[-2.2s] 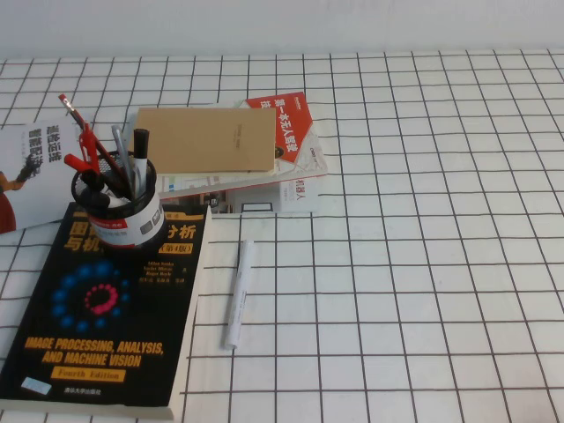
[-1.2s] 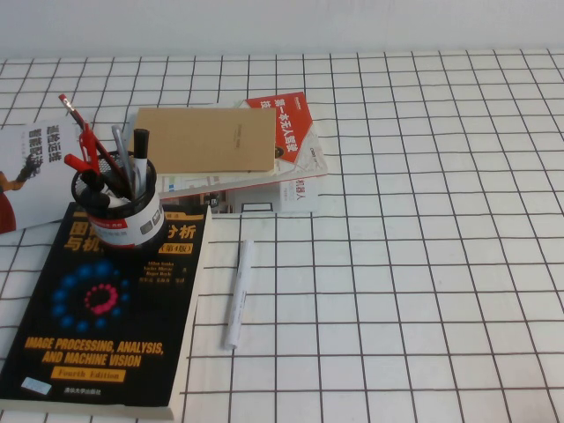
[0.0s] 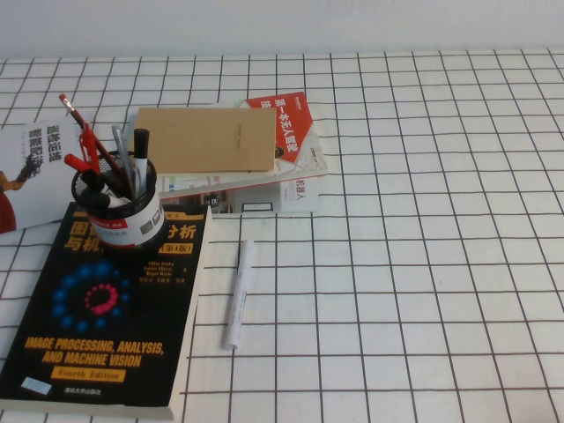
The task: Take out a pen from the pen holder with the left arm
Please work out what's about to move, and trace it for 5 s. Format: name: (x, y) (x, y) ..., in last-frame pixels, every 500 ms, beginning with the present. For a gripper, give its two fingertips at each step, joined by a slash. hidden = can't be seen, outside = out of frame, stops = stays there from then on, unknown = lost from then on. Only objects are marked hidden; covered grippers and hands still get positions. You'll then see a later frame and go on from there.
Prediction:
white marker with black cap: (116, 211) (116, 211) (116, 211) (116, 211) (116, 211) (117, 210) (118, 209) (120, 204) (119, 194) (103, 173) (81, 166)
black robot gripper: outside outside outside outside (37, 188)/(81, 196) (78, 196)/(125, 204) (92, 197)/(119, 202) (97, 187)/(116, 192) (92, 171)/(109, 176) (63, 142)/(85, 147) (39, 129)/(61, 135)

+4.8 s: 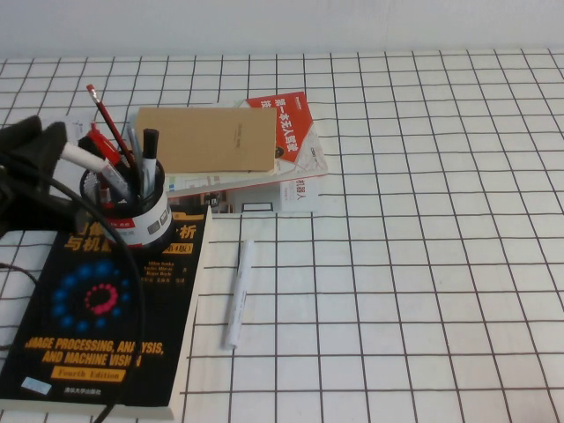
white marker with black cap: (81, 158) (80, 177) (242, 298) (259, 284) (250, 281) (253, 271) (248, 276) (233, 280) stops
slim white pen: (240, 294) (240, 294) (240, 294) (240, 294) (234, 294) (232, 294) (224, 294) (211, 292) (205, 292) stops
black robot gripper: (37, 119)/(61, 125) (42, 145)/(62, 151) (241, 239)/(259, 245) (256, 231)/(272, 234) (253, 231)/(269, 234) (261, 223)/(277, 226) (260, 231)/(276, 234) (242, 236)/(258, 239) (224, 208)/(249, 214) (195, 168)/(230, 176) (120, 186)/(163, 192)

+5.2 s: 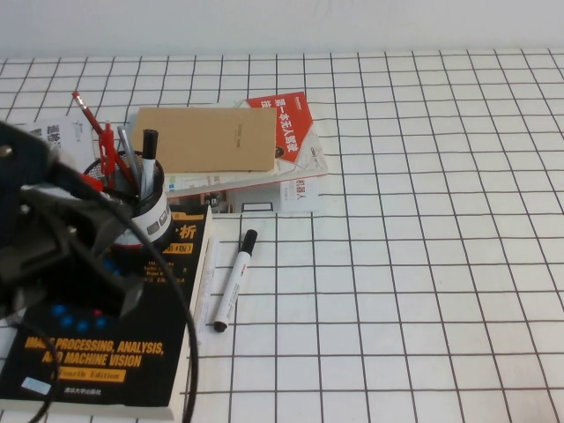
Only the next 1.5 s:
black robot gripper: (79, 206)/(126, 211) (18, 281)/(68, 291) (4, 278)/(58, 290) outside

